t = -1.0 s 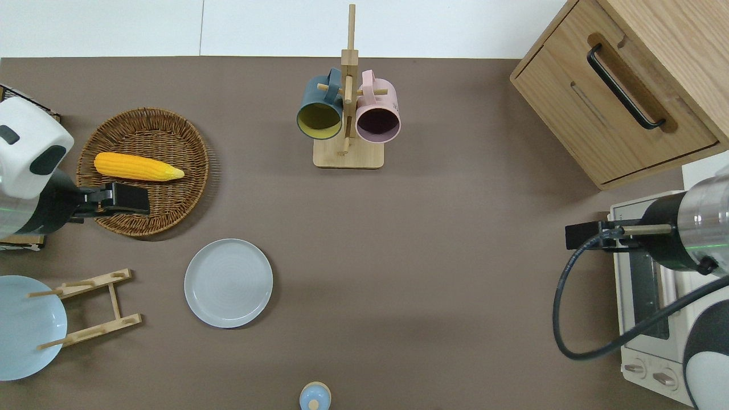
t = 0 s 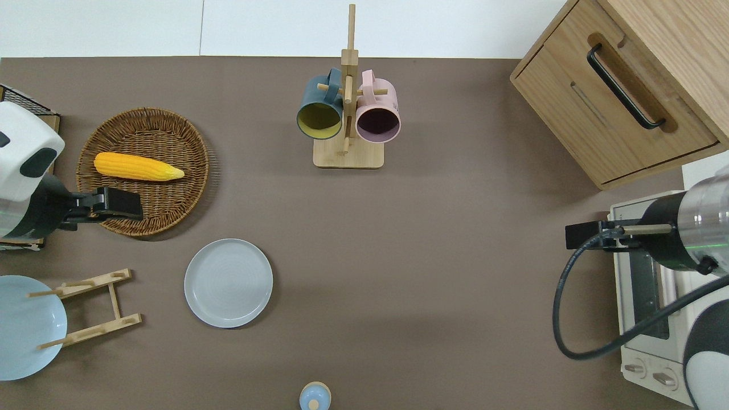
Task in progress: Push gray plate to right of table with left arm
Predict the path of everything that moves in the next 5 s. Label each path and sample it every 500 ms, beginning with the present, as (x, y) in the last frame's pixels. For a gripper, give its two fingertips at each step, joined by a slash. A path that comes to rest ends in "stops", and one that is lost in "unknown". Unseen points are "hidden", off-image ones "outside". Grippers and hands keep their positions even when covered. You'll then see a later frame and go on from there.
gray plate: (229, 282) (229, 282) (229, 282) (229, 282) (229, 282) (229, 282) (229, 282) (236, 283) (270, 288) (305, 292) (328, 294)
left gripper: (141, 198)/(142, 216) (158, 213)/(158, 233) (172, 220)/(171, 238) (179, 233)/(178, 249) (186, 245)/(185, 260) (197, 270)/(196, 283) (200, 279)/(199, 293) (208, 284)/(210, 298) (246, 288)/(249, 300) (284, 292)/(288, 303) (308, 295)/(313, 305)

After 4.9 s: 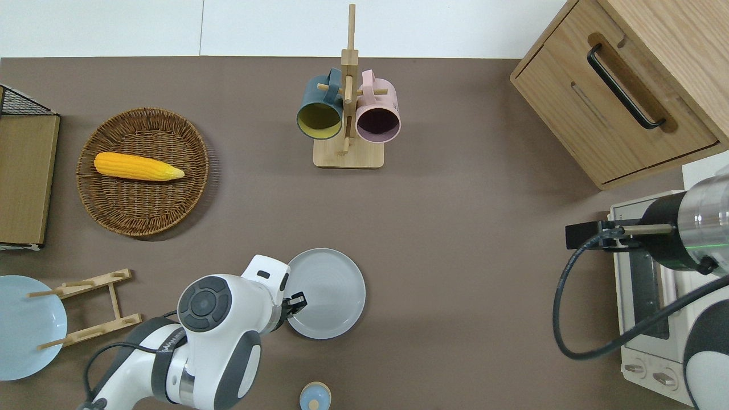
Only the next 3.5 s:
gray plate: (321, 294) (368, 298) (396, 290) (414, 287) stops
left gripper: (302, 294)/(306, 304) (349, 301)/(355, 313) (377, 296)/(383, 306) (394, 292)/(400, 302) (393, 285)/(398, 296) (360, 265)/(364, 277) (285, 240)/(286, 256) (215, 216)/(214, 236)

